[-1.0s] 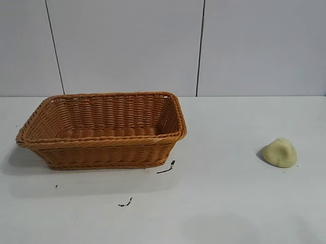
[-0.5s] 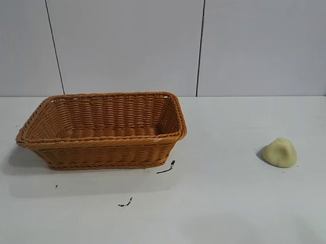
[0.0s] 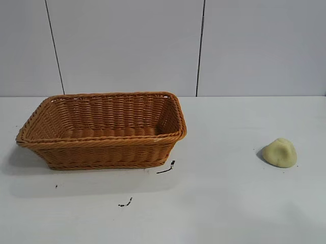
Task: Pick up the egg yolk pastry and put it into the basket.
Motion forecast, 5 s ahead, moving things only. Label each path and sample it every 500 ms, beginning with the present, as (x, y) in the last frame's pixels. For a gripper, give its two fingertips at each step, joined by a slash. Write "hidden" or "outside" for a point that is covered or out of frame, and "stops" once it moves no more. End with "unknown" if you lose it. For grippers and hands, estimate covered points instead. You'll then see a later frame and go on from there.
pale yellow egg yolk pastry: (280, 153) (280, 153) (280, 153) (280, 153) (280, 153) (280, 153) (281, 141) (236, 112) (182, 79) (144, 91) (121, 127)
black robot gripper: outside outside (297, 105)/(325, 103) (278, 123)/(314, 120) (259, 141)/(303, 138) (257, 154)/(297, 151) (272, 145)/(289, 138) (229, 116)/(243, 107) (175, 83)/(190, 73) (137, 96)/(152, 86) (116, 124)/(133, 115)

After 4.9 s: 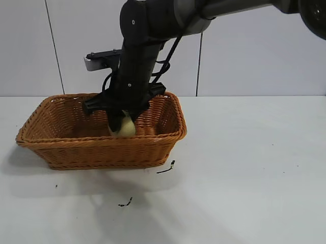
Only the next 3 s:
pale yellow egg yolk pastry: (122, 127) (120, 131) stops
black robot gripper: (115, 131)/(129, 122) (121, 87)/(154, 79) (156, 60)/(200, 54) (214, 46)/(261, 44) (263, 35)/(312, 35) outside outside

